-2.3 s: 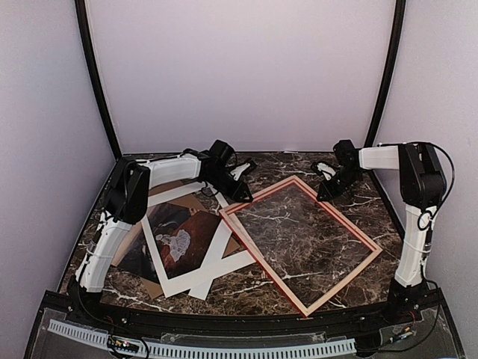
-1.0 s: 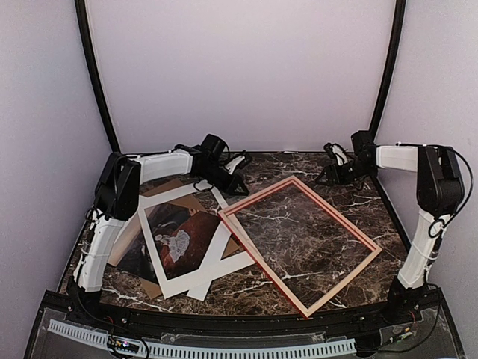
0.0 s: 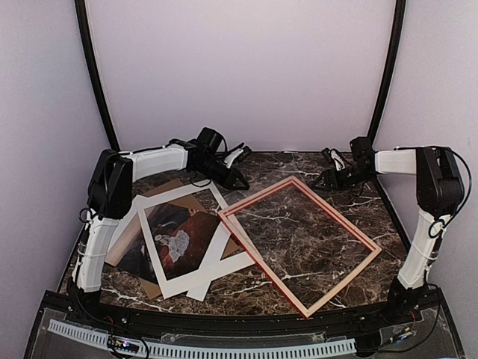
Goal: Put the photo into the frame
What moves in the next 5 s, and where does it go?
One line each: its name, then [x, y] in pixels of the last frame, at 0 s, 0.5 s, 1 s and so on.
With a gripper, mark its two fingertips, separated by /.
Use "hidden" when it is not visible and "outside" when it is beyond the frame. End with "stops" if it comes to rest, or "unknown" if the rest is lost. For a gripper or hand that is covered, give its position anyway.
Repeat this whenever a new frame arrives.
clear acrylic sheet: [299, 229] [299, 230] [299, 232] [301, 235] stops
robot's left gripper: [248, 188]/[248, 189] [248, 190]/[248, 190] [249, 192]/[250, 192] [252, 198]/[255, 200] [248, 203]/[256, 209] [243, 199]/[254, 207] [237, 198]/[249, 208] [234, 199]/[245, 209] [235, 202]/[246, 213] stops
robot's right gripper: [313, 187]/[323, 186] [313, 189]/[323, 189] [314, 189]/[325, 190] [319, 190]/[331, 191] [321, 194]/[334, 197] [321, 194]/[334, 197] [321, 197]/[333, 199] stops

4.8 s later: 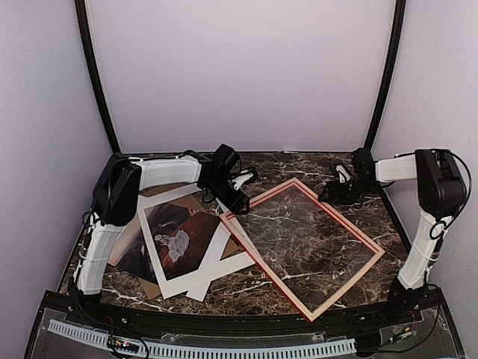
robot's left gripper: [236, 202]/[248, 212] [240, 201]/[251, 210] [243, 204]/[249, 209] [244, 202]/[245, 202] [243, 197]/[243, 197] [243, 196]/[243, 196] [233, 189]/[243, 194] [233, 191]/[243, 193] [238, 202]/[243, 202] [241, 202]/[242, 202] [241, 198]/[241, 198]

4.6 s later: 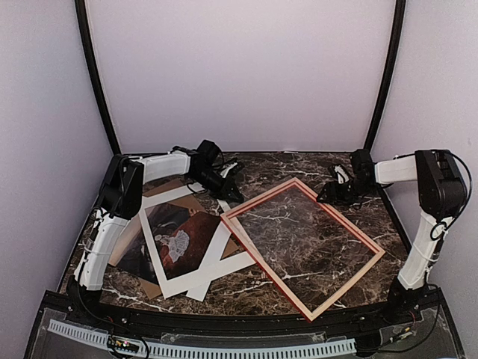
clear acrylic sheet: [302, 239] [300, 233] [294, 223] [291, 218] [289, 218] [289, 214] [303, 201] [315, 189] [316, 188] stops
robot's left gripper: [241, 201]/[242, 201] [241, 194]/[241, 194] [240, 176]/[240, 176] [240, 168]/[240, 168] [237, 174]/[237, 174] [232, 173]/[235, 173] [209, 182]/[225, 183] [217, 218]/[234, 219] [222, 218]/[235, 218] [218, 224]/[234, 225] [221, 224]/[234, 225]
robot's right gripper: [317, 200]/[329, 202] [317, 198]/[329, 200] [314, 185]/[326, 187] [311, 180]/[320, 178] [314, 192]/[317, 192] [318, 188]/[318, 188] [337, 173]/[337, 173] [344, 159]/[344, 159] stops

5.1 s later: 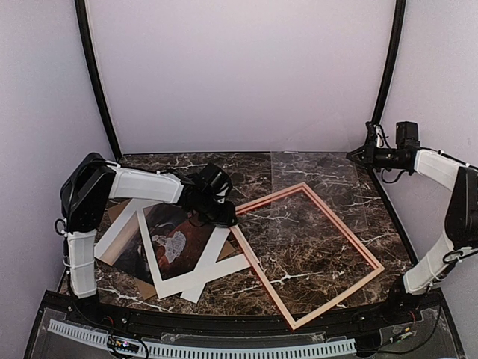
wooden picture frame: [301, 246] [296, 245] [290, 243] [280, 243] stops
clear acrylic sheet: [318, 186] [322, 182] [325, 178] [317, 180] [293, 181] [274, 195] [275, 223] [278, 236] [279, 239] stops
white mat border: [191, 234] [190, 234] [190, 233] [183, 228] stops
photo print with white edges: [164, 243] [164, 243] [164, 243] [156, 240] stops
brown backing board: [167, 234] [166, 234] [166, 233] [158, 230] stops
robot's left gripper: [224, 222]/[236, 223] [238, 205]/[249, 207] [240, 196]/[246, 197] [233, 193]/[242, 195] [208, 178]/[225, 177] [171, 154]/[192, 151] [167, 162]/[190, 161] [168, 168]/[194, 167] [173, 168]/[199, 167] [189, 175]/[215, 176] [191, 177]/[216, 178]
robot's right gripper: [348, 156]/[348, 156] [352, 154]/[353, 155] [358, 152]/[358, 152] [352, 150]/[352, 151] [322, 149]/[323, 150] [300, 142]/[300, 142] [315, 207]/[315, 207] [321, 216]/[322, 216] [322, 217]/[322, 217] [323, 219]/[324, 220] [324, 221]/[325, 221]

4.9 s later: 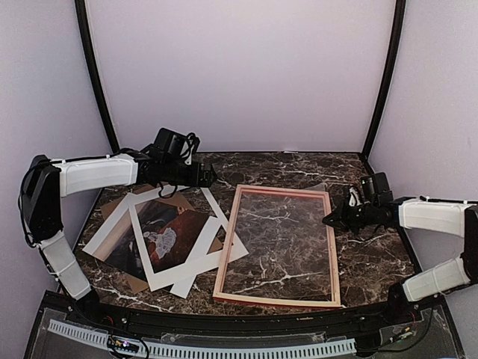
wooden picture frame: [279, 243] [279, 243] [279, 243] [279, 242] [278, 242] [277, 242] [277, 242] [277, 242] [277, 242] [278, 241] [287, 236]
robot's left gripper: [191, 177]/[216, 178] [192, 178]/[217, 179] [192, 178]/[217, 179] [194, 183]/[219, 184] [198, 186]/[222, 188] [205, 190]/[229, 192] [228, 204]/[252, 210] [240, 224]/[262, 233] [240, 223]/[262, 232] [230, 209]/[255, 221] [212, 196]/[237, 204]
robot's right gripper: [324, 221]/[325, 221] [325, 220]/[325, 221] [325, 220]/[325, 221] [323, 217]/[323, 218] [322, 217]/[322, 217] [318, 217]/[322, 220] [314, 215]/[322, 220] [314, 213]/[327, 219] [319, 214]/[332, 219] [323, 223]/[330, 225] [333, 221]/[337, 222]

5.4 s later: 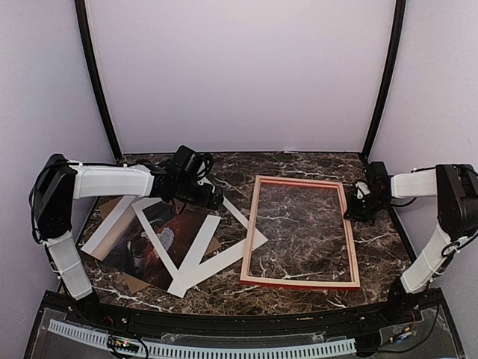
wooden picture frame: [300, 230] [311, 220] [311, 220] [317, 220] [319, 219] [320, 218] [320, 218] [320, 218] [322, 215] [326, 211] [324, 211]
clear acrylic sheet: [300, 230] [311, 220] [311, 220] [317, 220] [319, 219] [320, 218] [320, 218] [320, 218] [322, 215] [326, 211] [324, 211]
white mat border: [196, 226] [210, 223] [210, 223] [214, 223] [211, 223] [208, 224] [208, 224] [208, 224] [204, 224] stops
robot's left gripper: [196, 194]/[222, 200] [160, 212]/[187, 215] [147, 224]/[173, 225] [147, 225]/[171, 226] [143, 222]/[164, 224] [138, 225]/[161, 223] [148, 231]/[168, 227] [144, 228]/[162, 228] [134, 221]/[152, 222] [130, 219]/[149, 221] [134, 217]/[153, 218]
robot's right gripper: [345, 216]/[349, 217] [354, 205]/[358, 206] [352, 205]/[358, 206] [358, 204]/[364, 204] [368, 201]/[374, 201] [362, 195]/[371, 196] [358, 210]/[367, 212] [360, 211]/[365, 212] [364, 210]/[368, 210] [368, 204]/[372, 205] [353, 204]/[356, 204]

